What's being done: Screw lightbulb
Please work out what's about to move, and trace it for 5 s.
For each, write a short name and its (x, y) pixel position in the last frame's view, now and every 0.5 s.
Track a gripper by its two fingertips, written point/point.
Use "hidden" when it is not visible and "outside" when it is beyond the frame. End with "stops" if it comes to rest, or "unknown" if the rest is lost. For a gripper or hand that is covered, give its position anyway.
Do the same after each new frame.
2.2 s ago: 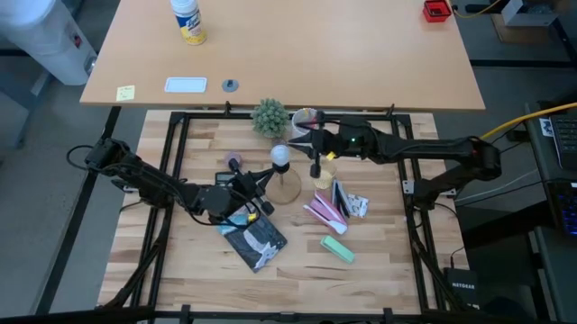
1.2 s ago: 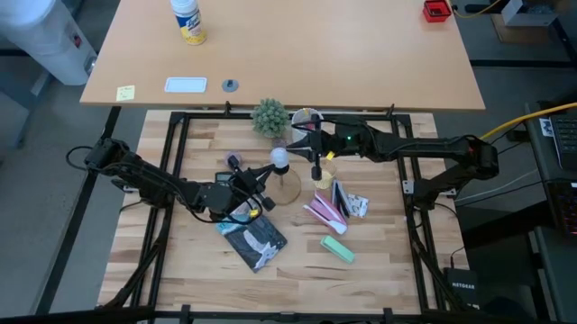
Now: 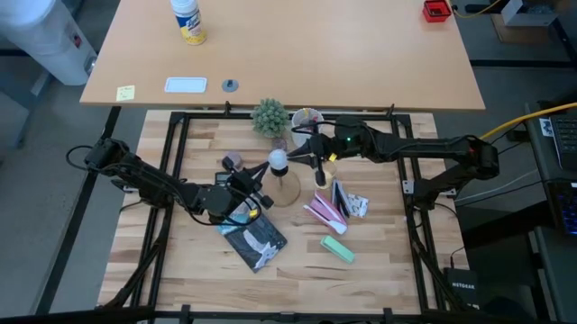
robot's left gripper: (269, 162)/(269, 162) (269, 158)/(269, 158) (263, 158)/(264, 158) (276, 174)/(276, 174) (275, 168)/(275, 168) (269, 163)/(269, 163) (267, 160)/(267, 161) (272, 173)/(272, 173) (275, 170)/(275, 170) (269, 165)/(269, 165) (268, 160)/(268, 160)
robot's right gripper: (287, 163)/(287, 160) (288, 170)/(288, 167) (293, 169)/(292, 166) (292, 148)/(292, 145) (289, 156)/(289, 153) (290, 166)/(289, 163) (290, 174)/(289, 171) (294, 152)/(294, 149) (288, 155)/(288, 152) (289, 166)/(288, 163) (289, 172)/(289, 169)

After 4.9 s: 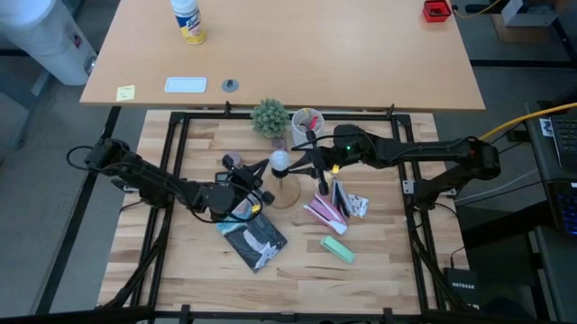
robot's left gripper: (268, 160)/(268, 160) (267, 167)/(268, 168) (277, 175)/(278, 175) (273, 169)/(273, 170) (269, 161)/(269, 161) (269, 162)/(269, 163) (272, 173)/(272, 173) (275, 170)/(275, 170) (272, 168)/(272, 168) (270, 167)/(270, 167) (265, 166)/(265, 166)
robot's right gripper: (289, 172)/(289, 169) (294, 159)/(294, 156) (289, 150)/(289, 147) (287, 155)/(287, 152) (287, 163)/(287, 160) (287, 168)/(287, 165) (290, 147)/(290, 144) (286, 152)/(286, 149) (286, 160)/(286, 157) (286, 163)/(286, 160) (287, 172)/(287, 169)

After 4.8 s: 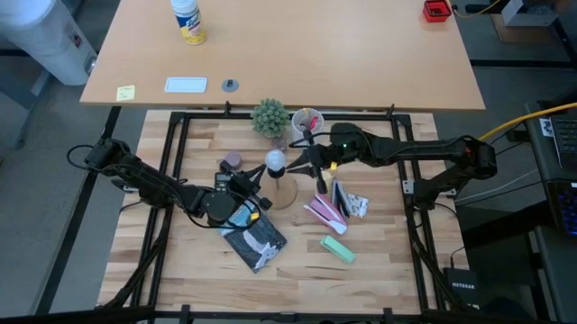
robot's left gripper: (265, 166)/(265, 166) (266, 173)/(266, 173) (272, 175)/(272, 175) (266, 168)/(266, 168) (265, 168)/(265, 168) (264, 167)/(264, 167) (263, 168)/(263, 169) (263, 180)/(263, 180) (270, 178)/(270, 178) (265, 171)/(265, 171) (263, 169)/(263, 169)
robot's right gripper: (287, 170)/(286, 167) (289, 159)/(289, 156) (282, 148)/(283, 145) (283, 159)/(282, 156) (283, 163)/(283, 160) (284, 168)/(283, 165) (284, 181)/(283, 178) (285, 155)/(285, 152) (280, 150)/(280, 147) (279, 159)/(279, 156) (280, 163)/(279, 161)

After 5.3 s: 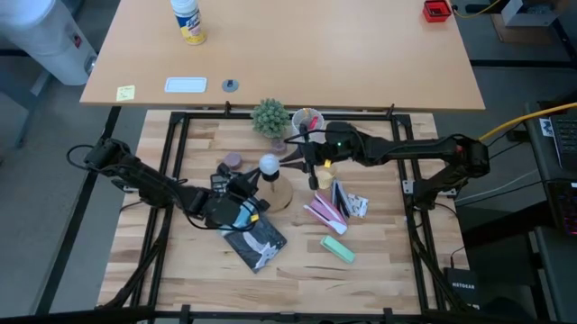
robot's left gripper: (262, 166)/(262, 166) (262, 163)/(262, 163) (251, 164)/(251, 164) (249, 162)/(249, 162) (257, 164)/(257, 164) (260, 167)/(260, 167) (262, 173)/(262, 174) (261, 175)/(261, 175) (256, 160)/(256, 160) (261, 166)/(261, 166) (262, 177)/(262, 177)
robot's right gripper: (280, 167)/(280, 164) (281, 174)/(280, 171) (286, 165)/(286, 162) (295, 161)/(295, 158) (287, 177)/(287, 174) (281, 169)/(281, 166) (280, 161)/(280, 158) (281, 158)/(281, 155) (282, 172)/(282, 169) (280, 165)/(280, 162) (278, 161)/(278, 158)

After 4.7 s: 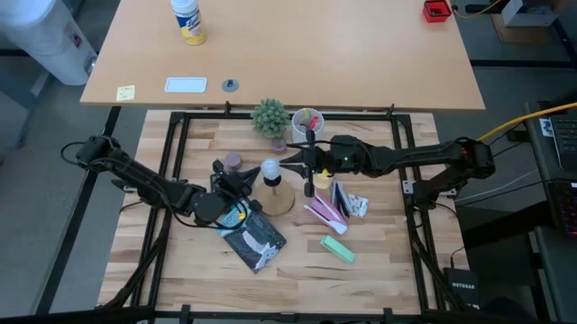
robot's left gripper: (261, 170)/(261, 170) (261, 178)/(262, 178) (256, 166)/(256, 166) (262, 164)/(262, 164) (263, 174)/(263, 174) (259, 170)/(259, 170) (259, 168)/(259, 168) (261, 173)/(261, 173) (262, 183)/(262, 183) (256, 174)/(256, 174) (263, 169)/(263, 169)
robot's right gripper: (280, 164)/(280, 161) (277, 161)/(277, 158) (286, 164)/(286, 161) (281, 169)/(281, 166) (280, 163)/(280, 161) (282, 160)/(282, 157) (286, 179)/(286, 176) (280, 174)/(280, 171) (280, 163)/(281, 160) (285, 162)/(285, 159) (283, 175)/(283, 172)

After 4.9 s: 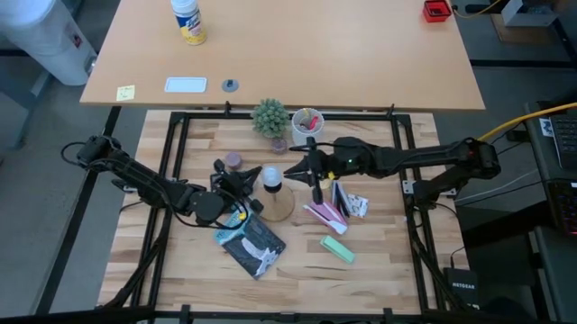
robot's left gripper: (261, 168)/(261, 168) (262, 173)/(262, 173) (261, 185)/(261, 186) (250, 169)/(251, 169) (260, 173)/(261, 173) (262, 184)/(262, 184) (255, 173)/(255, 173) (260, 171)/(260, 171) (264, 184)/(264, 184) (263, 184)/(263, 184) (260, 177)/(260, 178)
robot's right gripper: (285, 175)/(284, 172) (280, 173)/(280, 170) (281, 161)/(282, 159) (288, 169)/(288, 165) (282, 176)/(282, 173) (280, 164)/(280, 161) (289, 164)/(289, 161) (284, 178)/(284, 175) (281, 171)/(282, 168) (282, 167)/(282, 164) (290, 159)/(291, 156)

